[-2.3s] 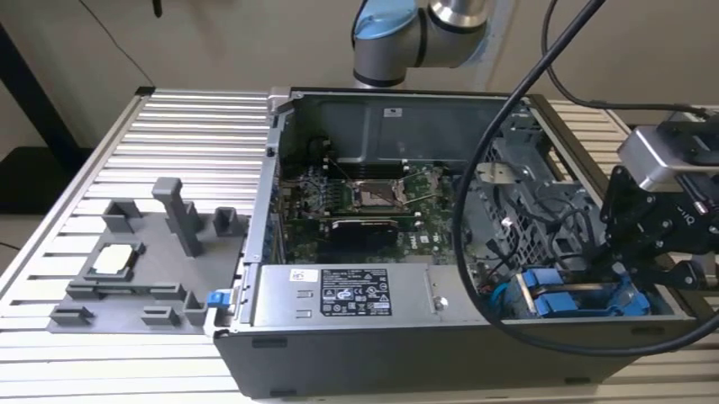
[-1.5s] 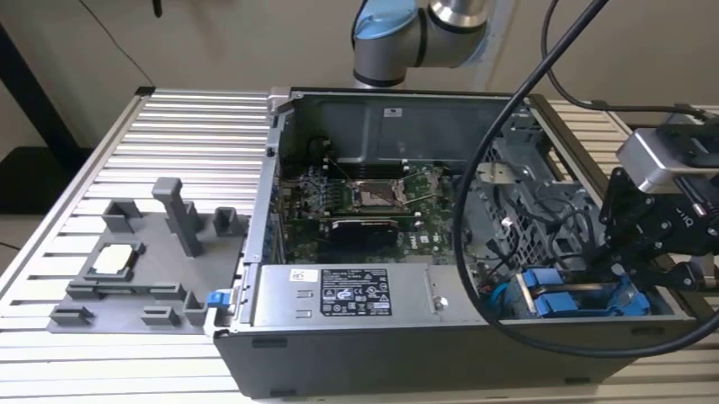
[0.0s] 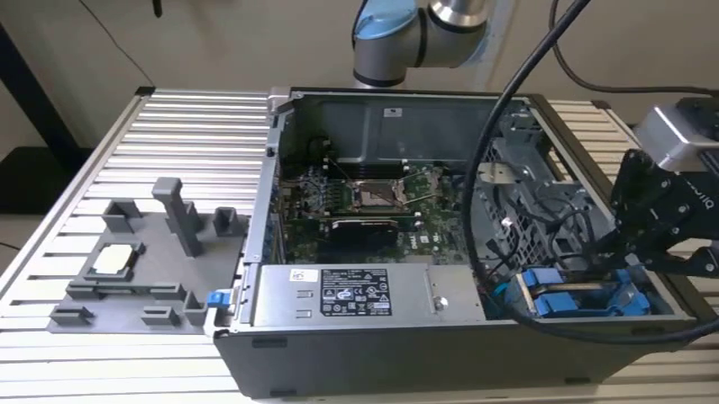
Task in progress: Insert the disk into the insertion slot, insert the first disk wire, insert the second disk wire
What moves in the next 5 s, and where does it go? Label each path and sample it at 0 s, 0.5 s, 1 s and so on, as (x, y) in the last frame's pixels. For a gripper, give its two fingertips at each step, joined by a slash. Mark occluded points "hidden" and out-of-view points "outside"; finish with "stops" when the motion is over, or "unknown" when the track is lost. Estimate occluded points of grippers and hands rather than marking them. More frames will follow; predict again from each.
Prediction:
gripper: (603, 247)/(611, 261) (615, 234)/(624, 249) (617, 230)/(626, 245) (608, 218)/(616, 231) (601, 211)/(609, 224) (592, 211)/(600, 224) (579, 211)/(587, 225) (573, 211)/(580, 225) (571, 211)/(578, 225) (565, 212)/(573, 225) (562, 213)/(569, 226)

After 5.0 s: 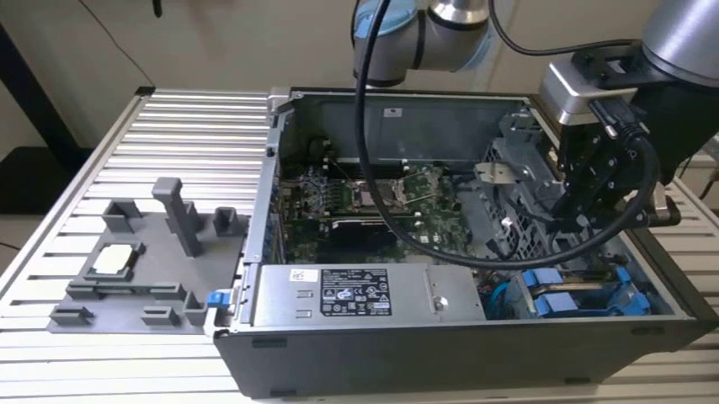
gripper: (562, 213)/(569, 226) (557, 214)/(564, 227) (550, 214)/(558, 227) (543, 213)/(550, 226) (539, 215)/(547, 228) (539, 217)/(547, 230) stops

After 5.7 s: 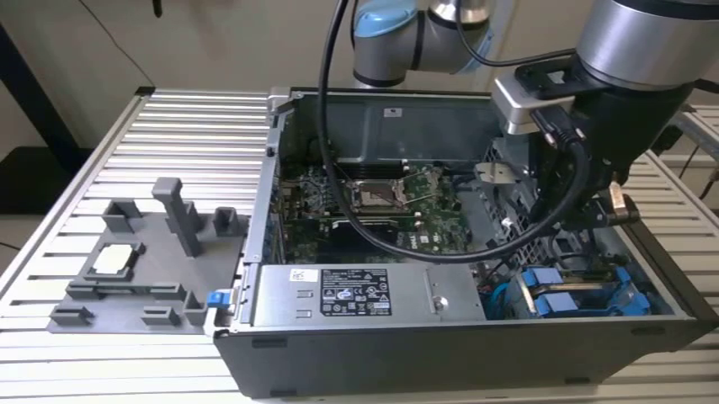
gripper: (539, 218)/(547, 230) (542, 223)/(547, 231) (544, 227)/(547, 232) (541, 222)/(548, 233) (536, 212)/(545, 228) (540, 215)/(549, 231) (545, 224)/(550, 233) (548, 229)/(552, 236) (549, 232)/(550, 235) (549, 234)/(552, 240) (540, 221)/(548, 234)

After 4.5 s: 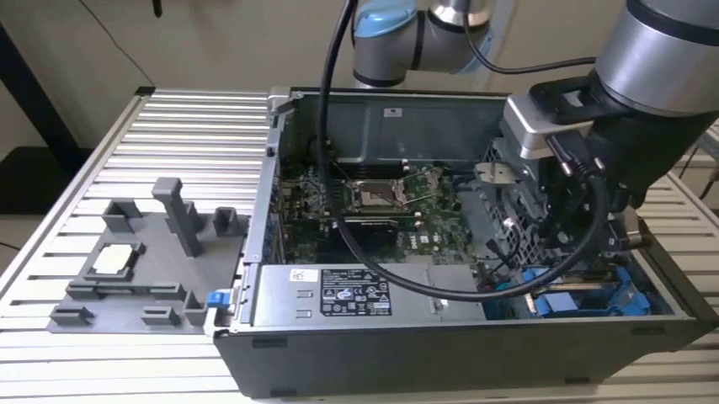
gripper: (549, 234)/(552, 240) (540, 221)/(548, 234) (538, 214)/(546, 227) (540, 210)/(548, 222) (540, 210)/(548, 222) (538, 214)/(546, 227) (540, 221)/(547, 232) (541, 226)/(545, 232) (541, 226)/(545, 232) (539, 224)/(547, 236) (536, 220)/(544, 232)

